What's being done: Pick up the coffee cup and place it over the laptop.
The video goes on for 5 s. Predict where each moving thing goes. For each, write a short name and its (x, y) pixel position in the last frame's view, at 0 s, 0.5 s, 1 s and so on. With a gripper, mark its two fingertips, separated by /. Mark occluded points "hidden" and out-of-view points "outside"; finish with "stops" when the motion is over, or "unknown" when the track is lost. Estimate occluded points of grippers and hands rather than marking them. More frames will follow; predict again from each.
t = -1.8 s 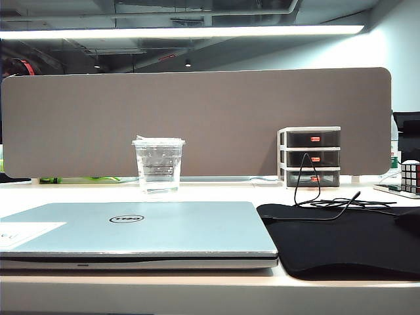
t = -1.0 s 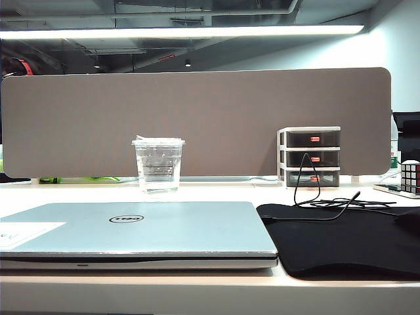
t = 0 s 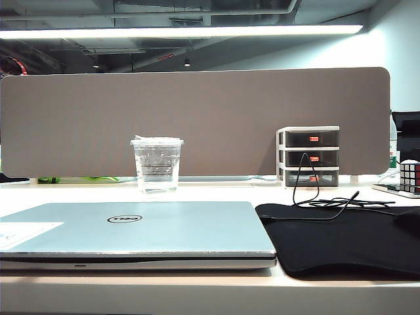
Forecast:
clear plastic cup with lid: (158, 165) (158, 165) (158, 165) (158, 165) (158, 165) (158, 165) (158, 165) (161, 164) (162, 164) (158, 152) (142, 131)
robot's left gripper: outside outside outside/(26, 13) (53, 121)/(89, 107) (96, 146)/(125, 137) (124, 175)/(146, 170) (135, 170)/(154, 170) (162, 172)/(178, 173) (165, 167)/(179, 167) (165, 144)/(177, 144) (148, 130)/(160, 127)

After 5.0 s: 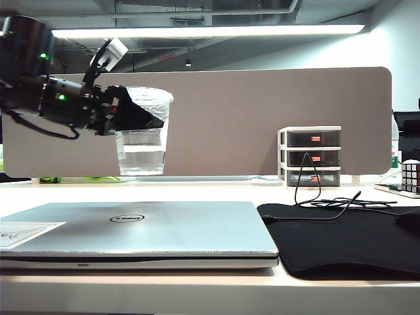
clear plastic cup with lid: (142, 131) (125, 146) (123, 159) (125, 165) (125, 165) (119, 163) stops
robot's left gripper: (149, 129)/(161, 126) (133, 142)/(145, 137) (131, 158)/(144, 156) (128, 163)/(149, 161) (128, 166)/(147, 164) (103, 145)/(121, 142) (77, 164)/(101, 162) (31, 136)/(64, 133) (15, 102)/(19, 100) outside outside

